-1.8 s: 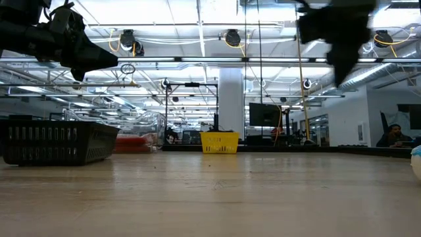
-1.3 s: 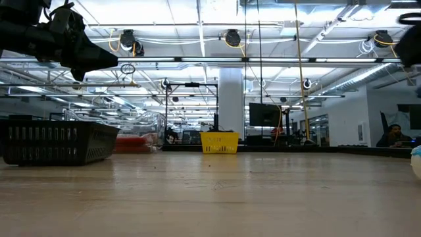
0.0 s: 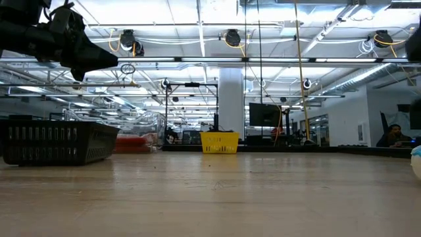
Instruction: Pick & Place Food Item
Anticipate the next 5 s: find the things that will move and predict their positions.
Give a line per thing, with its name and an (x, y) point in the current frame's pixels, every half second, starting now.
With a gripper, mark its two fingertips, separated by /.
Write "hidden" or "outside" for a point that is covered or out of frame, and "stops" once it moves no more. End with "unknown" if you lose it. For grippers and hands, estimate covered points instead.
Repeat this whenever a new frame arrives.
chocolate-frosted donut: hidden (298, 32) (264, 49) (252, 63) (251, 67) (250, 70) (249, 73) (207, 67) (154, 58) (109, 57) (95, 82)
robot's left gripper: (118, 64)/(118, 60) (120, 57)/(119, 53) (121, 41)/(120, 35) (154, 45)/(154, 24) (227, 52)/(235, 30) (244, 66)/(258, 55) (235, 69)/(250, 63) (244, 65)/(248, 62) (186, 49)/(187, 48) (100, 62)/(99, 60) (73, 111)/(72, 109)
robot's right gripper: outside (314, 21)/(313, 22) (260, 47)/(260, 47) (255, 56)/(255, 56) (253, 62)/(254, 62) (254, 65)/(254, 65) (253, 65)/(254, 65) (252, 63)/(252, 63) (251, 62)/(254, 65) stops

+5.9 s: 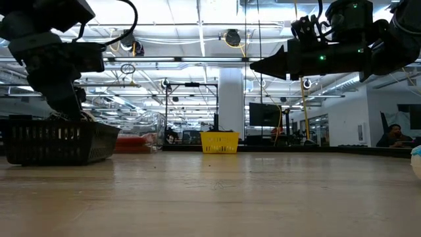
blue-frosted donut: (420, 163) (420, 163) (420, 163) (420, 163) (420, 163) (420, 163) (420, 162) (417, 155) (305, 105) (270, 81) (234, 56)
robot's left gripper: (85, 127)/(80, 119) (93, 114)/(88, 109) (132, 70)/(131, 61) (154, 40)/(155, 27) (158, 33)/(160, 17) (158, 32)/(160, 18) (158, 33)/(160, 20) (158, 34)/(161, 21) (175, 34)/(179, 18) (213, 54)/(218, 39) (212, 56)/(220, 36)
robot's right gripper: (251, 66)/(254, 69) (251, 66)/(254, 69) (254, 46)/(254, 51) (362, 18)/(328, 36) outside outside/(397, 124) outside outside (306, 97)/(303, 96) (250, 63)/(250, 62) (240, 52)/(240, 52)

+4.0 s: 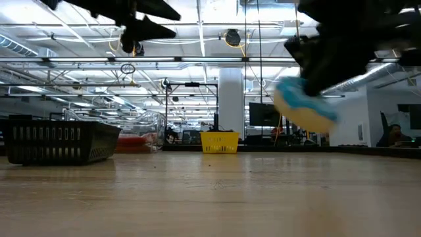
blue-frosted donut: (305, 105) (270, 81) (234, 56) (222, 48) (214, 48) (178, 53) (125, 79) (88, 109) (82, 118) (81, 124) (80, 127)
robot's left gripper: (175, 34)/(179, 18) (213, 54)/(218, 39) (212, 56)/(220, 36) (211, 58)/(221, 39) (214, 51)/(218, 42) (180, 51)/(181, 49) (122, 76)/(122, 74) (94, 105)/(94, 103) (85, 119)/(85, 118) (81, 127)/(85, 115) (78, 126)/(85, 112)
robot's right gripper: (306, 97)/(303, 96) (250, 63)/(250, 62) (240, 52)/(240, 52) (228, 40)/(228, 39) (227, 44)/(228, 44) (235, 42)/(237, 43) (246, 50)/(247, 51) stops

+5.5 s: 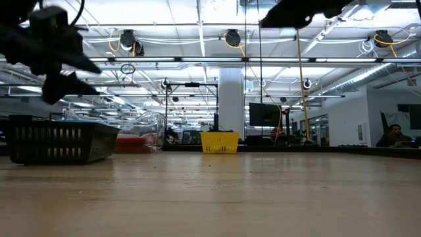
white donut with dark drizzle: hidden hidden hidden hidden hidden (207, 22) (194, 46) (180, 70) (175, 74) (172, 69) (170, 68)
robot's left gripper: (99, 95)/(101, 75) (116, 61)/(115, 38) (117, 60)/(119, 39) (117, 60)/(119, 40) (117, 60)/(119, 40) (117, 60)/(119, 41) (121, 45)/(121, 31) (139, 69)/(140, 58) (162, 64)/(164, 49) (177, 73)/(182, 61) (174, 62)/(176, 44)
robot's right gripper: (268, 18)/(260, 27) outside/(389, 40) outside outside outside outside (211, 48)/(211, 48) (188, 67)/(188, 67) (188, 70)/(189, 70) (184, 61)/(184, 61) (183, 63)/(183, 63)

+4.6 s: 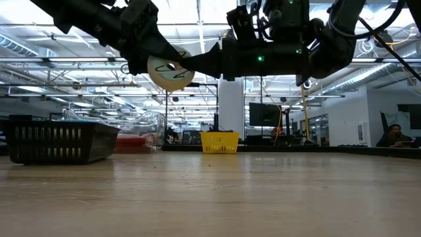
white donut with dark drizzle: (171, 68) (170, 68) (170, 68) (170, 68) (170, 68) (170, 69) (120, 67) (75, 79) (55, 109) (47, 121) (55, 123)
robot's left gripper: (177, 73)/(182, 60) (173, 63)/(175, 45) (168, 69)/(172, 50) (169, 66)/(170, 45) (168, 70)/(170, 49) (169, 65)/(170, 55) (148, 54)/(149, 53) (69, 71)/(68, 69) (64, 103)/(63, 102) (64, 116)/(59, 111) (65, 114)/(53, 99)
robot's right gripper: (184, 61)/(184, 61) (183, 63)/(183, 63) (183, 62)/(183, 62) (183, 61)/(183, 61) (183, 61)/(183, 61) (183, 61)/(183, 61) (186, 57)/(190, 66) (198, 57)/(201, 66) stops

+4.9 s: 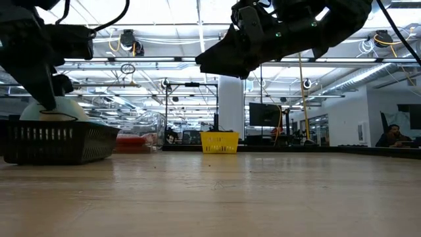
robot's left gripper: (66, 119)/(56, 108) (84, 61)/(66, 36) (104, 8)/outside (101, 21)/(93, 8) (87, 25)/(77, 12) (90, 29)/(80, 14) (97, 30)/(86, 13) (95, 31)/(81, 13) (95, 30)/(81, 12) (94, 32)/(80, 14) (100, 49)/(85, 34)
robot's right gripper: (199, 60)/(201, 68) (199, 59)/(201, 67) (199, 61)/(202, 69) (210, 54)/(212, 64) (249, 41)/(248, 52) (266, 32)/(263, 44) (266, 33)/(263, 47) (271, 22)/(265, 36) (284, 11)/(276, 26) (300, 0)/(287, 17) (303, 17)/(294, 31)

